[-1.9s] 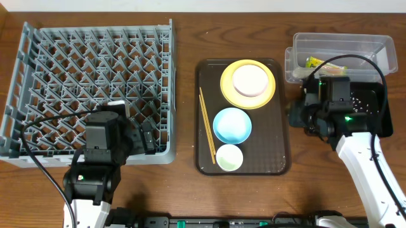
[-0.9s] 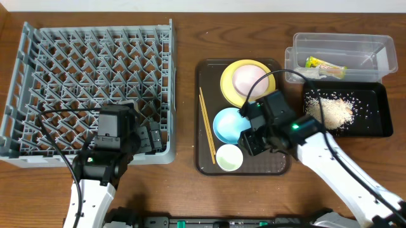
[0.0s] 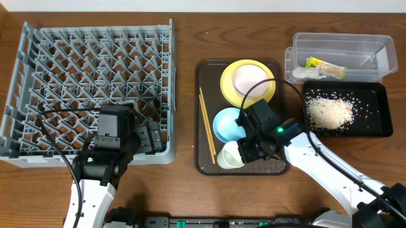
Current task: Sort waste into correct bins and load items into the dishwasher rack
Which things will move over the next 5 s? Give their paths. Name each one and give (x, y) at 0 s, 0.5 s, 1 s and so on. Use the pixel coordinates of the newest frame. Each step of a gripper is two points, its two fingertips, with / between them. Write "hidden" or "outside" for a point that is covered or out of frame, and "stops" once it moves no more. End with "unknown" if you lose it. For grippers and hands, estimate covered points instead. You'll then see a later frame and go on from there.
white cup: (231, 155) (225, 133) (219, 112) (216, 99) (216, 99) (217, 98) (219, 98) (221, 98) (214, 93) (205, 85) (177, 77)
robot's left gripper: (128, 130)/(159, 127) (129, 130)/(160, 127) (160, 95)/(182, 96) (188, 92)/(191, 88) (202, 103)/(203, 98) (213, 109)/(215, 104) (214, 108)/(216, 103) (215, 107)/(217, 103) (208, 100)/(211, 99) (197, 91)/(201, 90) (171, 91)/(181, 86)
robot's right gripper: (242, 153)/(242, 153) (234, 114)/(234, 114) (229, 97)/(229, 97) (225, 95)/(225, 95) (225, 95)/(225, 95) (225, 95)/(225, 95) (225, 94)/(225, 94) (219, 94)/(221, 91) (227, 96)/(235, 95) (248, 100)/(256, 100) (259, 104)/(269, 103)

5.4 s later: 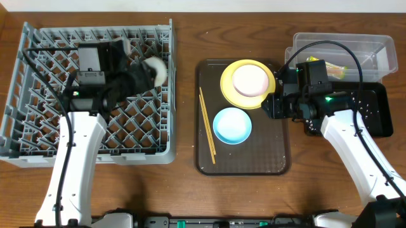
white cup: (152, 72) (137, 93) (122, 114) (116, 122) stops
light blue bowl: (232, 125) (232, 125) (232, 125) (232, 125) (232, 125) (232, 125) (232, 125) (232, 125) (233, 126) (215, 115) (170, 67)
robot's left gripper: (134, 74)/(152, 71) (92, 107)/(112, 98) (97, 119)/(116, 111) (101, 122)/(122, 113) (99, 119)/(125, 108) (164, 97)/(190, 99) (204, 109)/(224, 115) (213, 120)/(221, 123) (217, 123)/(223, 126) (209, 124)/(210, 124) (150, 53)/(151, 53)
robot's right gripper: (263, 105)/(274, 105) (264, 106)/(275, 105) (264, 107)/(276, 107) (264, 108)/(276, 107) (266, 108)/(279, 108) (295, 101)/(312, 103) stops

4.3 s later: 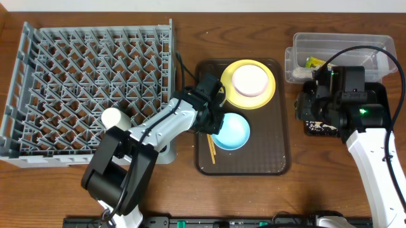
light blue bowl: (230, 131) (185, 83) (145, 44) (122, 33) (102, 34) (98, 43) (111, 49) (123, 56) (128, 56) stops
robot's left gripper: (217, 126)/(217, 127) (180, 75)/(181, 75) (100, 35)/(101, 35) (91, 16)/(92, 17) (80, 14)/(80, 15) (83, 25)/(83, 25) (102, 32)/(103, 33) (113, 58)/(121, 65) (119, 63)/(141, 71) (178, 61)/(199, 69) (222, 55)/(241, 63)

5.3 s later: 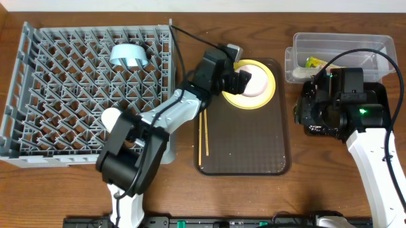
pale pink bowl: (250, 80) (245, 79) (246, 80) (247, 81) (247, 81) (247, 81) (248, 87) (246, 89) (194, 59) (145, 51) (124, 61)
robot's left gripper: (238, 69)/(253, 76) (235, 77)/(247, 82) (235, 73)/(249, 78) (224, 72)/(240, 76) (224, 77)/(237, 80) (231, 81)/(241, 84) (235, 82)/(238, 83) (233, 81)/(234, 81) (177, 36)/(178, 36) (82, 38)/(83, 38) (65, 59)/(66, 59)

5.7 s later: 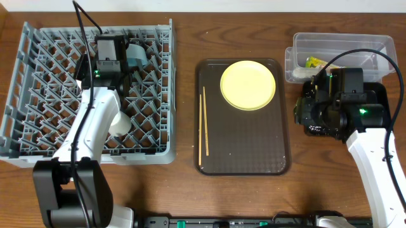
pale pink bowl: (95, 75) (91, 76) (97, 78) (103, 80) (96, 73) (98, 84) (104, 84) (108, 84) stops
robot's left gripper: (79, 63)/(80, 63) (77, 59)/(78, 59) (90, 64)/(90, 64) (97, 62)/(97, 62) (88, 58)/(89, 58) (91, 69)/(92, 69) (108, 67)/(110, 69) (104, 57)/(117, 65) (98, 56)/(114, 62) (101, 59)/(117, 63) (107, 68)/(123, 71)

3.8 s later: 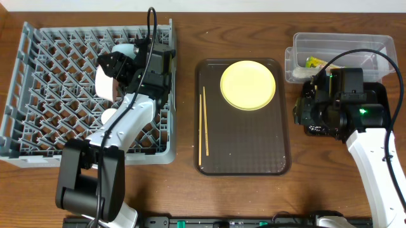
wooden chopstick: (206, 121) (206, 121) (206, 121) (206, 121) (206, 121) (206, 121) (206, 121) (208, 121) (209, 120) (194, 110) (171, 96)
robot's left gripper: (99, 56)/(113, 64) (100, 56)/(117, 60) (107, 68)/(121, 71) (117, 65)/(135, 69) (193, 83)/(212, 92) (213, 119)/(230, 124) (211, 129)/(227, 131) (209, 129)/(222, 130) (214, 131)/(221, 132) (215, 131)/(216, 131) (197, 104)/(198, 104)

